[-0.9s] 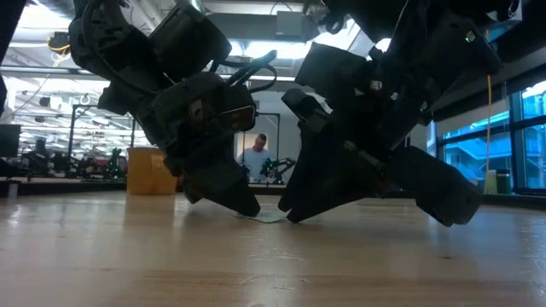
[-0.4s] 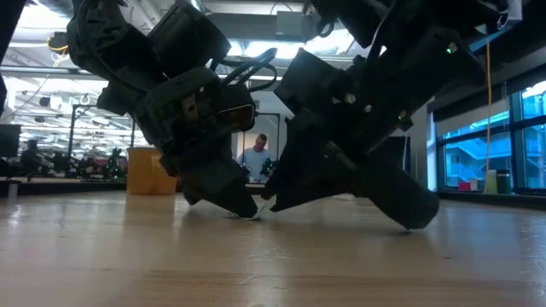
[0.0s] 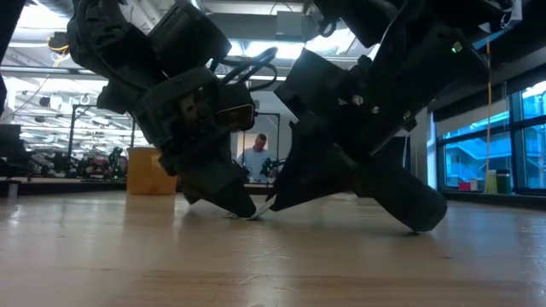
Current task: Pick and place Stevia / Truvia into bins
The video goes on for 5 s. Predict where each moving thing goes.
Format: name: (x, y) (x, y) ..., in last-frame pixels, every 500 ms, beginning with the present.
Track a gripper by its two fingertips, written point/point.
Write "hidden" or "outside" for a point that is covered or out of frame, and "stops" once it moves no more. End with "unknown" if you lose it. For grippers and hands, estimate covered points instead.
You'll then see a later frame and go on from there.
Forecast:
small sweetener packet: (254, 211) (255, 211) (299, 157) hidden hidden hidden hidden hidden hidden hidden hidden
robot's left gripper: (247, 218)/(247, 218) (260, 197)/(260, 194) (245, 136)/(246, 131) (242, 126)/(244, 121) (242, 126)/(244, 121) (242, 126)/(244, 121) (242, 126)/(244, 122) (241, 119)/(244, 113) (226, 20)/(226, 10) (190, 10)/outside (162, 18)/(162, 8)
robot's right gripper: (268, 210)/(265, 206) (268, 207)/(268, 207) (310, 155)/(310, 155) (505, 20)/(505, 20) outside outside outside outside outside outside outside

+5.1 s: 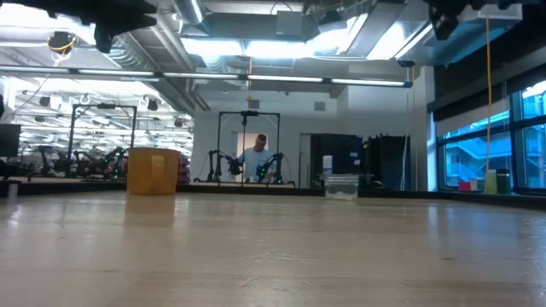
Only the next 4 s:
robot's left gripper: (158, 21)/(158, 11) (147, 42)/(147, 33) (147, 62)/(147, 54) (149, 82)/(150, 76) stops
robot's right gripper: outside (420, 22)/(418, 32) (425, 47)/(423, 58) (417, 74)/(416, 83) (417, 79)/(416, 88) stops

